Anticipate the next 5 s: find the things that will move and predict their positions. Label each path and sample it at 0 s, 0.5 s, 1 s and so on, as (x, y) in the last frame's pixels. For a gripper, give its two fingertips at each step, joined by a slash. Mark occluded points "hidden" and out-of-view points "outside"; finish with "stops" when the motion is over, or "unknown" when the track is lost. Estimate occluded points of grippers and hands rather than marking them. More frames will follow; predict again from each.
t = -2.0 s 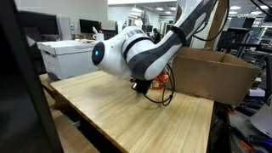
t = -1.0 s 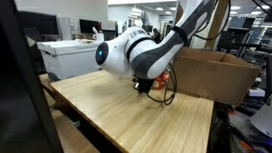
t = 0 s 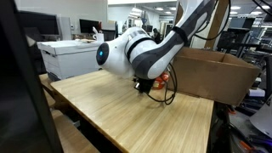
gripper: (154, 73)/(148, 87) (155, 73)/(148, 87) (155, 76)/(150, 86) (156, 76)/(151, 85) (155, 76)/(151, 85) (154, 73)/(149, 82) (153, 67)/(148, 77) (156, 58)/(150, 68) (153, 58)/(147, 67) (148, 62)/(139, 75) (147, 68)/(138, 83)

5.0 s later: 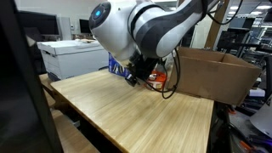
gripper: (147, 68)/(138, 83) (149, 72)/(140, 86) (151, 75)/(143, 88) (152, 75)/(144, 89) (153, 76)/(145, 89) (155, 75)/(146, 88) (158, 72)/(148, 85) (157, 75)/(147, 87) (156, 76)/(146, 88) (157, 76)/(147, 88) (159, 76)/(149, 88)

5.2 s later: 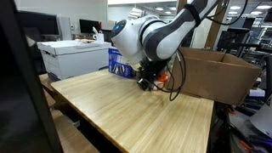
gripper: (159, 77)/(150, 89) (159, 77)/(152, 87) (158, 78)/(154, 84) (154, 79)/(154, 79) (153, 79)/(152, 80) (147, 82)/(146, 82) (146, 87)/(146, 88) (146, 91)/(146, 91) stops

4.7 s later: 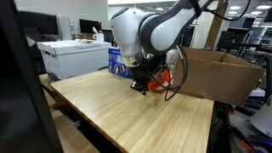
gripper: (146, 92)/(146, 93) (150, 92)/(149, 93) (156, 92)/(155, 92) (156, 92)/(156, 92) (154, 90)/(153, 91) (155, 77)/(155, 78) (157, 69)/(156, 69) (159, 70)/(158, 70) (159, 71)/(159, 72) (159, 74)/(159, 75) (159, 76)/(158, 76)

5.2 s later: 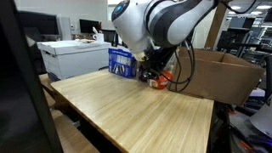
gripper: (159, 76)/(158, 77) (157, 78)/(157, 78) (156, 81)/(156, 81) (157, 86)/(156, 86) (156, 88)/(155, 89) (156, 90)/(156, 90) (156, 90)/(155, 90) (156, 90)/(155, 91) (157, 89)/(157, 90) (160, 88)/(160, 88) (163, 88)/(162, 88)

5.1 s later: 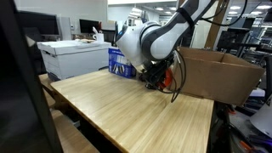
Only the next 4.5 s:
gripper: (163, 88)/(163, 88) (165, 87)/(165, 87) (164, 84)/(164, 84) (163, 67)/(163, 68) (159, 56)/(159, 56) (157, 56)/(156, 56) (157, 58)/(157, 58) (159, 59)/(159, 59) (162, 59)/(161, 60) (162, 55)/(161, 60)

